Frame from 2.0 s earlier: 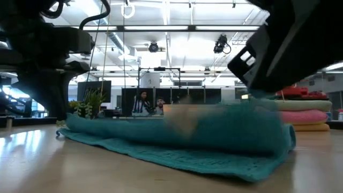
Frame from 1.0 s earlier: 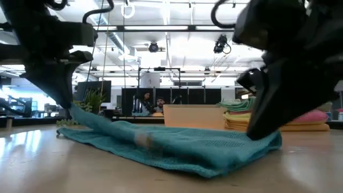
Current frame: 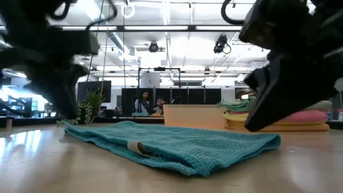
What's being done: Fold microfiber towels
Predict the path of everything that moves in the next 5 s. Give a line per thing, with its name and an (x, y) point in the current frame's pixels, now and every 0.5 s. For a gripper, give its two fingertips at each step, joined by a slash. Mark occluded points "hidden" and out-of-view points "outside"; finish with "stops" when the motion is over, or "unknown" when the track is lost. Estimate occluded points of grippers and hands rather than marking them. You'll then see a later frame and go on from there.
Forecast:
teal microfiber towel: (176, 144) (181, 142) (200, 142) (206, 146) (230, 147) (209, 147) (147, 149) (136, 157) (142, 157) (162, 157) (165, 157)
robot's left gripper: (80, 116)/(79, 117) (74, 133)/(73, 133) (76, 142)/(76, 142) (105, 72)/(103, 70) (155, 108)/(155, 107) (128, 151)/(127, 151) (47, 169)/(43, 168) (137, 92)/(137, 92) (141, 135)/(140, 135) (123, 137)/(123, 137) (125, 78)/(119, 76)
robot's right gripper: (252, 127)/(251, 127) (262, 132)/(262, 132) (243, 80)/(243, 81) outside outside (309, 143)/(308, 143) (208, 124)/(208, 124) (209, 82)/(209, 82) (205, 132)/(205, 132) (250, 118)/(250, 118) (284, 95)/(277, 95)

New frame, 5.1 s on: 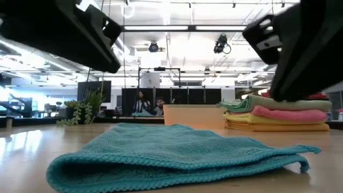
teal microfiber towel: (165, 157) (165, 157) (166, 157) (172, 157) (181, 138) (170, 78) (160, 114) (165, 123) (167, 123) (167, 122) (173, 122)
robot's left gripper: (119, 73)/(111, 71) (102, 75)/(12, 79) (105, 171)/outside (116, 183)/outside (105, 159)/(102, 160) outside (136, 88)/(136, 88) (148, 106)/(148, 106) (154, 104)/(154, 104) (155, 106)/(155, 106) (161, 105)/(161, 105)
robot's right gripper: (290, 94)/(280, 94) (327, 130)/(263, 115) (340, 190)/(268, 155) outside/(279, 165) (301, 157)/(290, 152) (243, 3)/(238, 12) (193, 104)/(194, 105) (202, 117)/(202, 117) (202, 117)/(203, 116) (200, 116)/(201, 116) (205, 110)/(206, 110)

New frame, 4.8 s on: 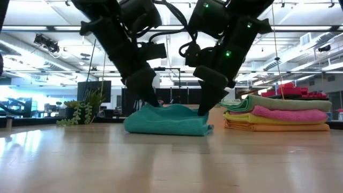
teal microfiber towel: (168, 122) (179, 122) (188, 121) (194, 118) (200, 116) (204, 115) (205, 116) (205, 118) (204, 120) (196, 121) (189, 123)
robot's left gripper: (157, 105)/(157, 106) (168, 105)/(168, 105) (167, 99)/(169, 101) (156, 96)/(158, 96) (159, 117)/(159, 117) (173, 126)/(173, 126) (172, 131)/(172, 131) (171, 133)/(171, 133) (170, 135)/(170, 135) (163, 137)/(163, 137) (138, 118)/(136, 116)
robot's right gripper: (203, 115)/(204, 114) (208, 111)/(209, 110) (212, 112)/(213, 111) (213, 97)/(214, 97) (219, 96)/(220, 95) (222, 97)/(223, 96) (218, 98)/(220, 98) (210, 100)/(211, 99) (210, 110)/(211, 110) (205, 113)/(206, 113) (197, 109)/(198, 109)

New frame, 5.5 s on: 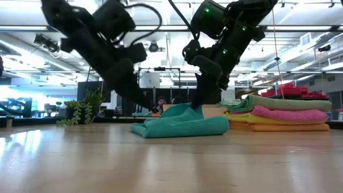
teal microfiber towel: (182, 124) (182, 124) (182, 124) (182, 123) (181, 122) (177, 121) (174, 121) (173, 125) (171, 126) (167, 127) (165, 128)
robot's left gripper: (148, 107)/(149, 108) (153, 119)/(153, 117) (150, 121)/(150, 120) (148, 127)/(148, 126) (152, 111)/(152, 111) (142, 104)/(142, 103) (136, 109)/(136, 108) (127, 130)/(127, 130) (124, 130)/(124, 130) (122, 127)/(122, 126) (116, 116)/(116, 115)
robot's right gripper: (195, 108)/(196, 108) (195, 109)/(196, 109) (195, 108)/(196, 109) (195, 108)/(196, 109) (195, 109)/(196, 109) (188, 104)/(189, 104) (188, 104)/(189, 105) (185, 108)/(188, 109) (193, 98)/(197, 100) (202, 114)/(202, 114) (206, 131)/(206, 131)

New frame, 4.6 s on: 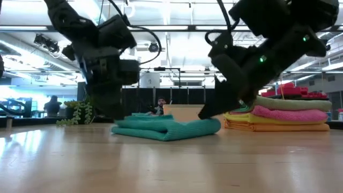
teal microfiber towel: (166, 128) (165, 128) (166, 129) (166, 129) (167, 129) (169, 130) (170, 131) (170, 131) (171, 131) (173, 129) (175, 128)
robot's left gripper: (122, 123)/(122, 123) (113, 119)/(113, 115) (137, 108)/(136, 100) (162, 117)/(162, 117) (162, 128)/(162, 127) (160, 102)/(164, 95) (145, 113)/(155, 99) (145, 134)/(156, 123) (146, 139)/(157, 130) (152, 144)/(158, 140) (167, 131)/(167, 131)
robot's right gripper: (202, 118)/(202, 118) (206, 129)/(206, 129) (183, 104)/(184, 104) (163, 115)/(163, 115) (186, 134)/(186, 134) (206, 76)/(208, 77) (230, 92)/(244, 112) (222, 111)/(244, 135) (206, 120)/(229, 142) (208, 128)/(224, 141) (222, 128)/(222, 128)

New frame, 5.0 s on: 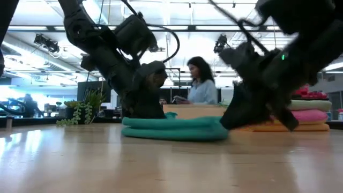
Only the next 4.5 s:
teal microfiber towel: (175, 128) (226, 76) (271, 79) (272, 95) (271, 98) (268, 98) stops
robot's left gripper: (167, 131)/(167, 131) (211, 62)/(211, 61) (245, 70)/(246, 70) (245, 93)/(247, 92) (237, 97)/(248, 90) (231, 78)/(239, 75) (234, 61)/(240, 57) (207, 17)/(210, 12) (208, 11)/(210, 7) (210, 9)/(211, 5)
robot's right gripper: (222, 128)/(222, 128) (254, 69)/(254, 69) (284, 69)/(284, 69) (284, 91)/(284, 91) (280, 89)/(283, 88) (296, 72)/(299, 75) (296, 67)/(293, 69) (274, 78)/(267, 77) (265, 88)/(262, 87) (268, 111)/(265, 108)

